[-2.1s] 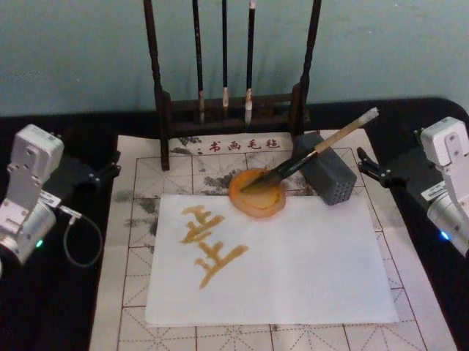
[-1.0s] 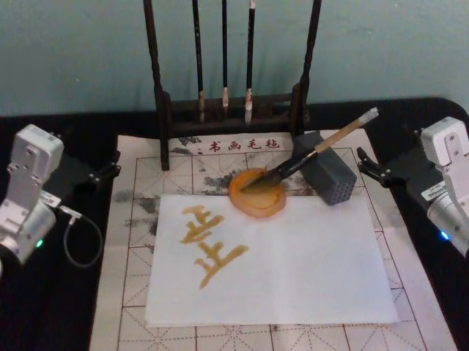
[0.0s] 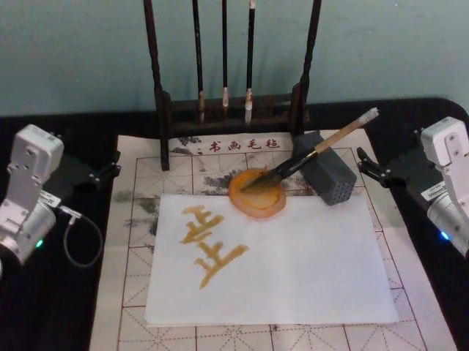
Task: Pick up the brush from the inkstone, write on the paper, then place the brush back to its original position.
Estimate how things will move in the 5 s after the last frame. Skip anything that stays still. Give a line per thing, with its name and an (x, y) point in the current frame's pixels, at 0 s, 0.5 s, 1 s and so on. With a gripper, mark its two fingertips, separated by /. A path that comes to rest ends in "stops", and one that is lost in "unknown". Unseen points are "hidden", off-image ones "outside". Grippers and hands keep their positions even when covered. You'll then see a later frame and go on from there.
robot's right gripper: (361, 149)/(403, 125) (361, 149)/(403, 125) (361, 151)/(404, 128) (357, 158)/(398, 141) (349, 149)/(384, 148) (342, 133)/(368, 148) (335, 123)/(359, 144) (331, 116)/(354, 137) (329, 113)/(352, 135) stops

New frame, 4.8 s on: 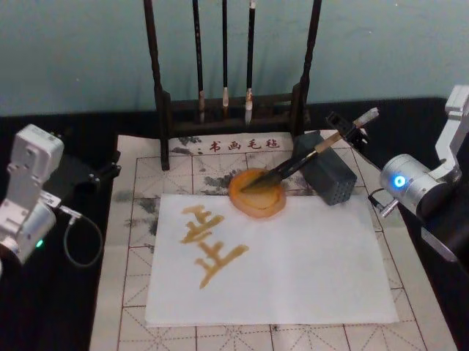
large calligraphy brush with wooden handle: (306, 156) (306, 156) (306, 155) (306, 155) (307, 152) (310, 145) (314, 138) (319, 135) (323, 132) (325, 138) (331, 137)
robot's right gripper: (327, 112)/(350, 134) (329, 113)/(348, 132) (334, 119)/(343, 127) (337, 121)/(342, 126) (338, 117)/(343, 122) (343, 102)/(347, 106) (340, 100)/(345, 103) (344, 96)/(350, 98) (348, 93)/(354, 93) (346, 100)/(352, 100) (353, 98)/(359, 98)

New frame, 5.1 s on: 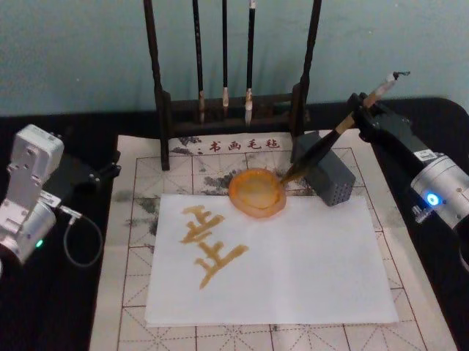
large calligraphy brush with wooden handle: (333, 136) (333, 129) (326, 148) (315, 172) (304, 187) (298, 188) (293, 190) (292, 194) (294, 200) (297, 204) (300, 207)
robot's right gripper: (355, 97)/(361, 96) (356, 89)/(362, 88) (346, 106)/(352, 102) (329, 137)/(334, 131) (314, 153)/(319, 146) (306, 156)/(312, 149) (300, 158)/(306, 151) (297, 163)/(303, 155) (299, 171)/(304, 163) (302, 182)/(308, 173) (305, 189)/(310, 180)

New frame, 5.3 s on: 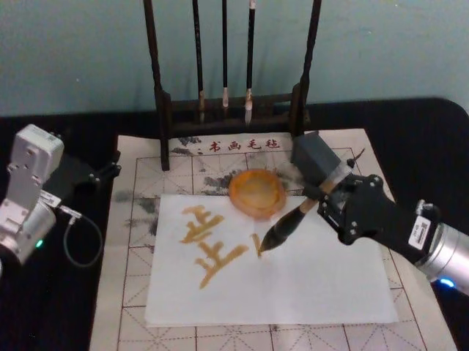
large calligraphy brush with wooden handle: (303, 209) (307, 179) (311, 150) (310, 134) (306, 137) (304, 140) (302, 144) (301, 148) (301, 150) (302, 151) (303, 154)
robot's right gripper: (309, 185)/(314, 176) (324, 142)/(330, 134) (334, 98)/(340, 95) (330, 90)/(336, 91) (331, 98)/(336, 101) (331, 102)/(335, 106) (328, 108)/(333, 113) (330, 114)/(334, 119) (331, 117)/(336, 122) (329, 115)/(336, 122) (324, 109)/(340, 127)

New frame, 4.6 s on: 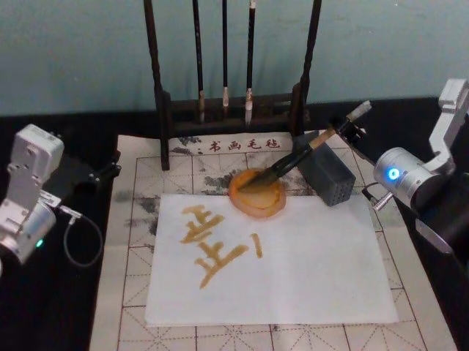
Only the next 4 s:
robot's right gripper: (328, 114)/(337, 123) (323, 108)/(341, 128) (324, 106)/(346, 130) (338, 117)/(361, 139) (333, 139)/(366, 142) (319, 169)/(357, 153) (318, 179)/(356, 159) stops

